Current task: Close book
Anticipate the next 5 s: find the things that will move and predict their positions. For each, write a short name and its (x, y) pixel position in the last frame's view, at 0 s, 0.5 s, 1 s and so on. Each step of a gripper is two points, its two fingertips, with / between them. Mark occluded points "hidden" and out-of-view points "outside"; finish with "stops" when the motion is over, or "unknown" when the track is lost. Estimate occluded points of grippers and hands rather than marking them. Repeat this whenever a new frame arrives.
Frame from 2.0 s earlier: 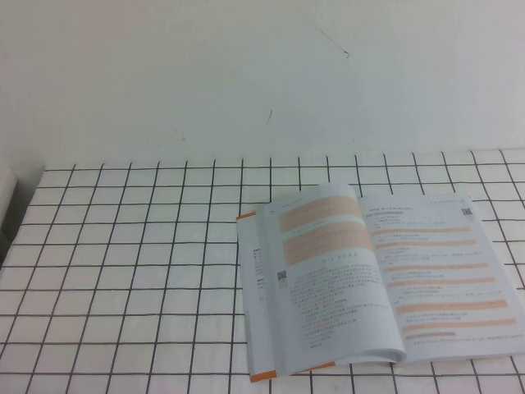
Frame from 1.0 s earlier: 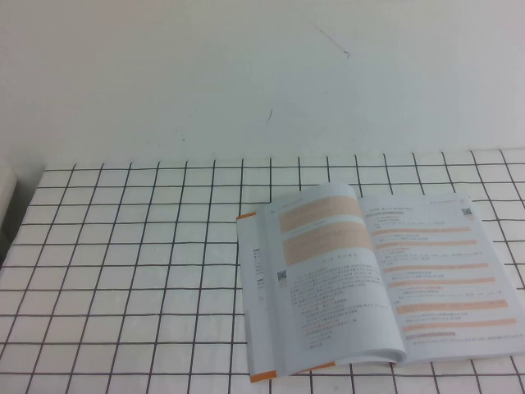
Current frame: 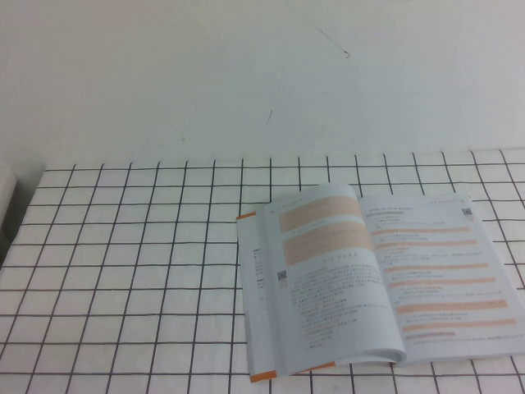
white and orange ROS2 textbook: (377, 282) (377, 282) (377, 282) (377, 282) (377, 282) (377, 282) (377, 281) (378, 281) (381, 280) (386, 279) (390, 277)
left gripper: outside outside outside outside (130, 241)/(130, 230) (198, 284)/(199, 275) (232, 318)/(234, 309) (240, 300)/(241, 291) (245, 300)/(247, 291) (265, 299)/(267, 290) (285, 299)/(287, 290)
right gripper: outside outside outside outside outside (448, 274)/(443, 262) (414, 301)/(408, 290) (414, 311)/(408, 301) stops

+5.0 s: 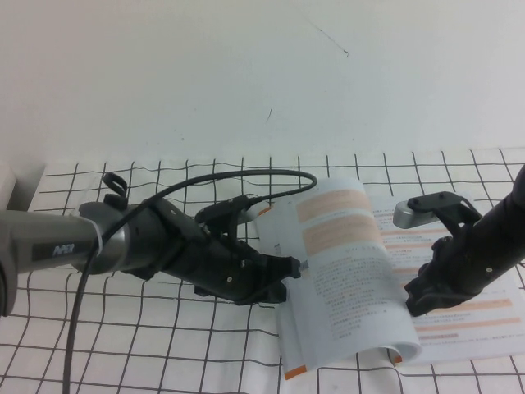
left gripper: (285, 299)/(287, 290) (316, 280)/(319, 272) (322, 270)/(327, 262) (239, 258)/(245, 251) (248, 283)/(255, 277) (289, 288)/(295, 282) (348, 245)/(354, 238) (335, 233)/(342, 227) (265, 261)/(272, 257) (261, 267)/(277, 260) (258, 272)/(282, 264)
right gripper: (413, 314)/(408, 305) (428, 283)/(422, 273) (454, 206)/(448, 195) (440, 234)/(434, 224) (418, 274)/(413, 264) (414, 282)/(409, 272) (416, 273)/(410, 263) (419, 262)/(413, 252) (423, 255)/(418, 245) stops

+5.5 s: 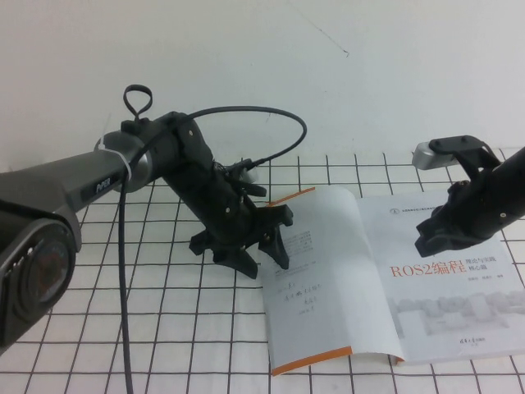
white and orange ROS2 textbook: (385, 278) (385, 278) (385, 278) (385, 278) (385, 278) (385, 278) (385, 278) (385, 278) (392, 271) (426, 266) (437, 268)
left gripper: (254, 277)/(286, 268) (246, 248)/(277, 238) (237, 219)/(268, 208) (237, 199)/(264, 189) (267, 226)/(278, 220) (278, 276)/(288, 269) (267, 286)/(287, 274) (255, 295)/(285, 280) (289, 272)/(311, 253) (379, 182)/(386, 171) (357, 130)/(364, 117)
right gripper: (422, 255)/(416, 245) (421, 255)/(416, 244) (421, 254)/(415, 243) (423, 253)/(417, 242) (430, 249)/(424, 239) (429, 251)/(423, 241) (430, 264)/(425, 254) (432, 277)/(427, 267) (430, 276)/(425, 265) (431, 275)/(426, 264) outside

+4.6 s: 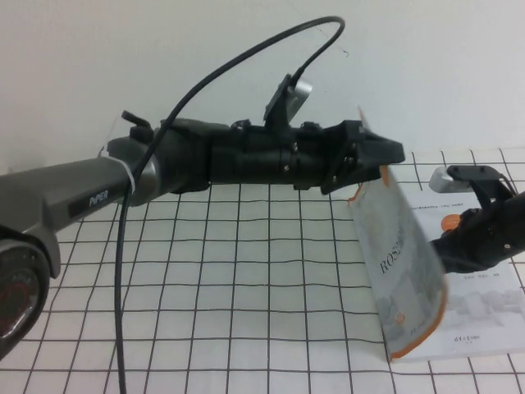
left gripper: (400, 160)/(404, 152) (346, 122)/(354, 108) (292, 84)/(304, 64) outside (19, 381)/(42, 279) (29, 392)/(54, 310) (0, 392)/(13, 335) outside outside outside outside

